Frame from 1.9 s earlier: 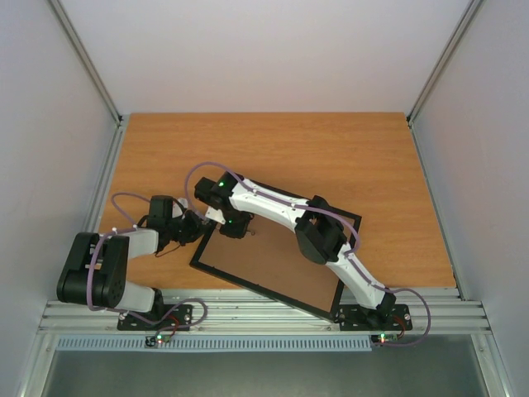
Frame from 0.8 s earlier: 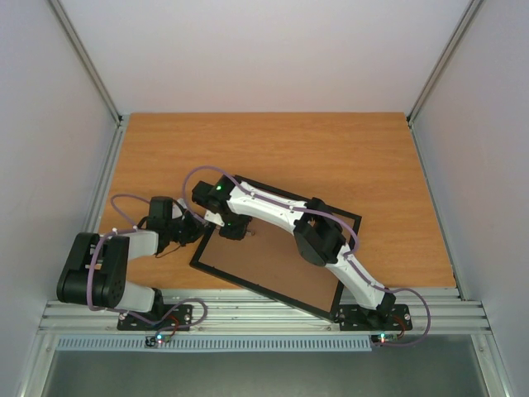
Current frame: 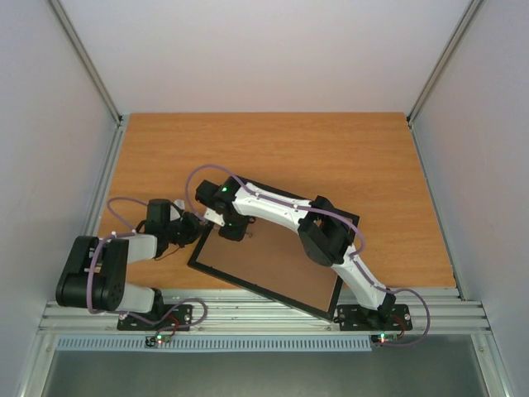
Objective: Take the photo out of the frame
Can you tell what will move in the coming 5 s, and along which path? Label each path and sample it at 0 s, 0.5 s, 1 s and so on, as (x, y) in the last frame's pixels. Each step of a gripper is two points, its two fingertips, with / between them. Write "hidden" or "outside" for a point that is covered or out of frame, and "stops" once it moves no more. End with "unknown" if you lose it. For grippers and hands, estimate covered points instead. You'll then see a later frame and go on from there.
clear-handled screwdriver: (234, 230) hidden hidden (246, 237) (246, 237) (246, 237) (246, 236) (246, 236) (240, 230) (236, 226) (231, 226)
robot's left gripper: (208, 228)/(212, 223) (208, 228)/(212, 224) (207, 231)/(211, 226) (199, 231)/(208, 217) (197, 230)/(210, 216) (198, 233)/(214, 222) (199, 236)/(215, 225) (201, 235)/(217, 224) (207, 233)/(221, 221) (221, 218)/(227, 211) (226, 211)/(226, 211)
robot's right gripper: (234, 235)/(234, 232) (206, 216)/(206, 213) (200, 213)/(199, 210) (214, 203)/(214, 203) (233, 226)/(238, 203) (250, 237)/(261, 211) (248, 240)/(253, 229) (245, 244)/(249, 236) (243, 240)/(244, 237) (233, 232)/(234, 229) (228, 231)/(231, 225)

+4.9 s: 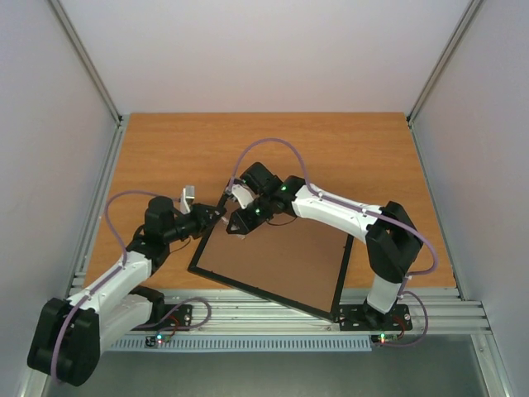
clear-handled screwdriver: (231, 226) (227, 227) hidden hidden hidden (245, 208) (246, 207) (244, 206) (244, 204) hidden hidden
robot's left gripper: (226, 211)/(227, 210) (218, 215)/(219, 214) (216, 217)/(217, 216) (215, 219)/(216, 216) (204, 206)/(211, 200) (210, 203)/(219, 198) (214, 199)/(222, 194) (220, 198)/(227, 191) (234, 196)/(238, 191) (234, 193)/(235, 193) (228, 198)/(229, 197)
robot's right gripper: (227, 231)/(230, 226) (229, 235)/(234, 222) (224, 235)/(226, 224) (227, 230)/(228, 227) (244, 219)/(244, 216) (246, 212)/(246, 210) (245, 211)/(246, 209) (245, 214)/(246, 212) (238, 211)/(239, 209) (237, 213)/(240, 208) (232, 220)/(235, 209)

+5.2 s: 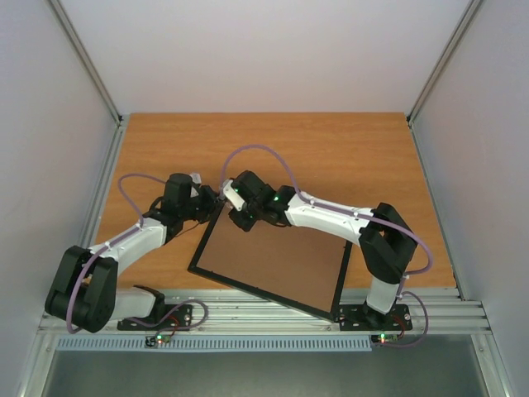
robot's left gripper: (228, 198)/(228, 198) (226, 199)/(227, 199) (212, 200)/(218, 193) (211, 198)/(219, 193) (217, 203)/(223, 199) (218, 203)/(224, 199) stops
robot's right gripper: (231, 217)/(233, 208) (233, 212)/(233, 210) (241, 214)/(242, 211) (248, 213)/(249, 210) (249, 212)/(250, 210) (249, 210)/(250, 208) (251, 204)/(251, 202) (245, 197)/(245, 194) (219, 169)/(220, 167) (244, 199)/(244, 197) (246, 203)/(247, 200)

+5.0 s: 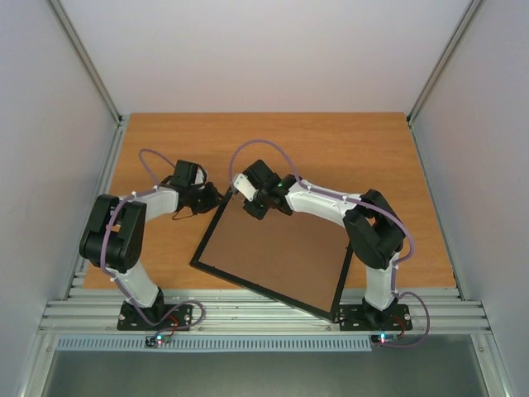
robot's right gripper: (246, 203)/(247, 200) (248, 205)/(249, 202) (249, 204)/(250, 201) (248, 205)/(249, 202) (249, 206)/(249, 203) (247, 205)/(248, 202) (242, 199)/(243, 196) (232, 189)/(233, 186) (228, 185)/(229, 183) (230, 185)/(231, 182) (237, 176)/(239, 173)

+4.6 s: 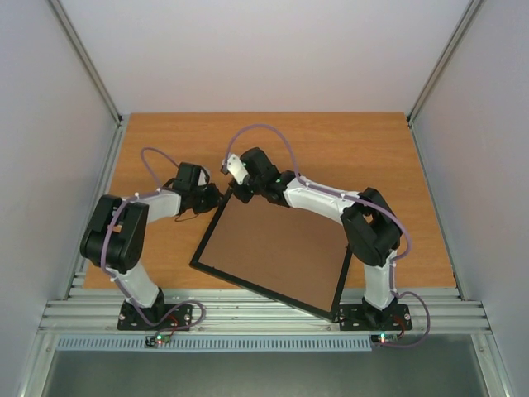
robot's left gripper: (222, 201)/(227, 199) (213, 201)/(224, 190) (223, 193)/(228, 179) (227, 185)/(227, 183) (230, 185)/(230, 184) (228, 186)/(229, 185) (228, 185)/(228, 185) (223, 189)/(227, 185) (211, 190)/(218, 185) (218, 200)/(225, 195) (222, 198)/(227, 194)
robot's right gripper: (229, 182)/(230, 179) (236, 180)/(237, 177) (225, 189)/(226, 186) (228, 193)/(229, 190) (236, 212)/(240, 199) (236, 207)/(241, 195) (233, 210)/(237, 202) (240, 206)/(241, 203) (252, 205)/(253, 202) (254, 209)/(254, 206) (254, 209)/(255, 207)

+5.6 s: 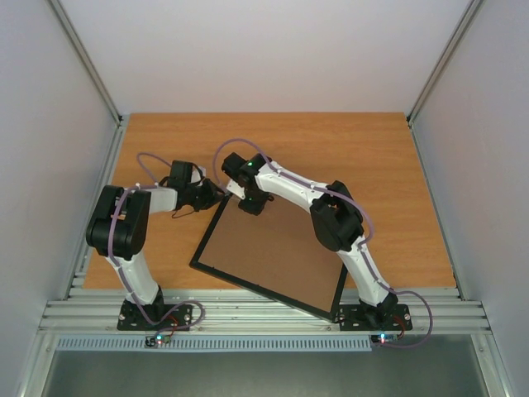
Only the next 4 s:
robot's left gripper: (224, 198)/(227, 194) (224, 197)/(227, 194) (223, 196)/(226, 193) (225, 198)/(229, 196) (219, 207)/(226, 202) (210, 208)/(225, 205) (214, 211)/(225, 210) (208, 210)/(209, 210) (210, 205)/(223, 202)
robot's right gripper: (255, 206)/(255, 203) (251, 200)/(251, 197) (248, 198)/(248, 195) (215, 169)/(215, 166) (230, 169)/(230, 166) (277, 184)/(278, 181) (290, 191)/(292, 189) stops

